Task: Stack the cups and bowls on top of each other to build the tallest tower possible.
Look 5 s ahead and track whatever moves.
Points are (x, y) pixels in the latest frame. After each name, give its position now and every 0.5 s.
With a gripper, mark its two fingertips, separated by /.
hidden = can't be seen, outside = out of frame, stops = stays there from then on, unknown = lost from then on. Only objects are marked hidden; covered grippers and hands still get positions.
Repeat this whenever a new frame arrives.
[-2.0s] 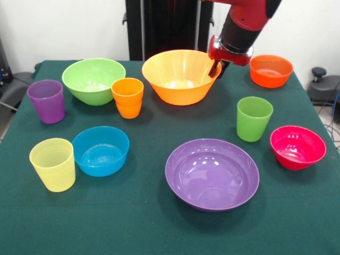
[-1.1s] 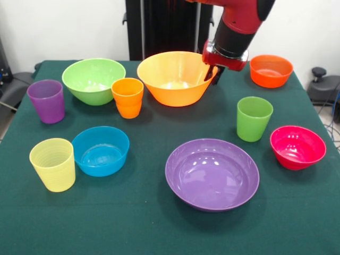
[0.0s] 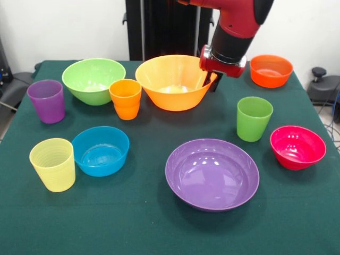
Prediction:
large light orange bowl: (176, 82) (176, 85) (176, 86) (176, 86) (176, 86) (181, 86) (189, 87) (190, 91) (189, 93) (190, 94) (187, 97)
gripper: (209, 93)/(209, 93) (209, 98)/(209, 98) (209, 98)/(209, 98) (209, 99)/(209, 99) (211, 102)/(206, 101) (218, 114)/(202, 110) (220, 122)/(204, 117) (222, 123)/(206, 118) (223, 124)/(206, 120) (225, 125)/(208, 121) (226, 124)/(211, 121)

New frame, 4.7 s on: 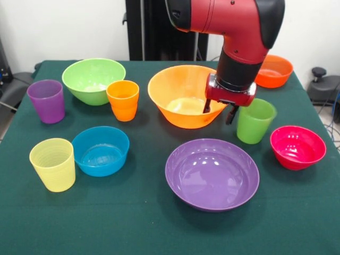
gripper: (225, 125)/(208, 121) (223, 123)/(214, 121) (219, 118)/(216, 117) (220, 118)/(217, 117) (220, 118)/(217, 117) (220, 118)/(217, 117) (220, 118)/(217, 118) (227, 122)/(210, 118) (227, 123)/(210, 119) (228, 111)/(210, 108) (231, 104)/(213, 100)

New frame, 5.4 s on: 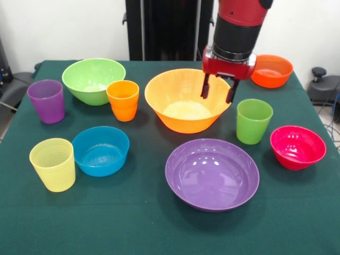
gripper: (227, 103)/(209, 99) (212, 98)/(195, 95) (201, 87)/(184, 83) (189, 77)/(171, 74) (189, 74)/(171, 72) (198, 75)/(180, 73) (192, 72)/(174, 72) (181, 68)/(163, 68) (185, 68)/(167, 69) (189, 66)/(171, 67) (174, 64)/(157, 65)

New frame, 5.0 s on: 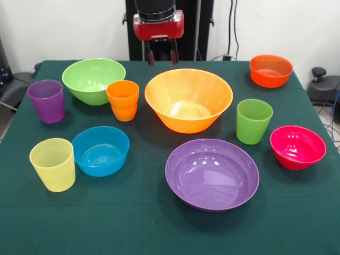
gripper: (174, 64)/(157, 65) (172, 62)/(154, 63) (173, 60)/(155, 61) (163, 59)/(146, 59) (157, 62)/(140, 63) (158, 64)/(142, 65) (158, 64)/(143, 65) (160, 68)/(143, 69) (157, 68)/(141, 69) (143, 67)/(127, 67) (143, 67)/(126, 68)

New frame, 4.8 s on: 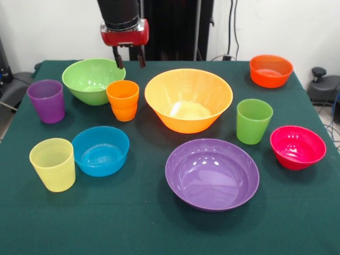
gripper: (142, 67)/(126, 68) (143, 67)/(127, 68) (143, 67)/(127, 68) (143, 67)/(127, 68) (148, 69)/(133, 70) (148, 70)/(133, 71) (145, 72)/(129, 73) (143, 72)/(128, 73) (141, 72)/(125, 72) (134, 68)/(119, 68) (128, 60)/(113, 60)

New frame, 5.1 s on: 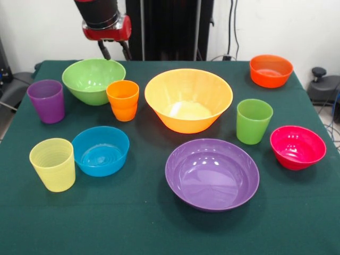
gripper: (128, 60)/(113, 59) (128, 59)/(112, 59) (122, 43)/(105, 42) (113, 1)/outside outside (126, 13)/(107, 13) (133, 31)/(115, 32) (136, 40)/(119, 41) (135, 59)/(118, 60) (134, 69)/(117, 70) (131, 69)/(114, 70)

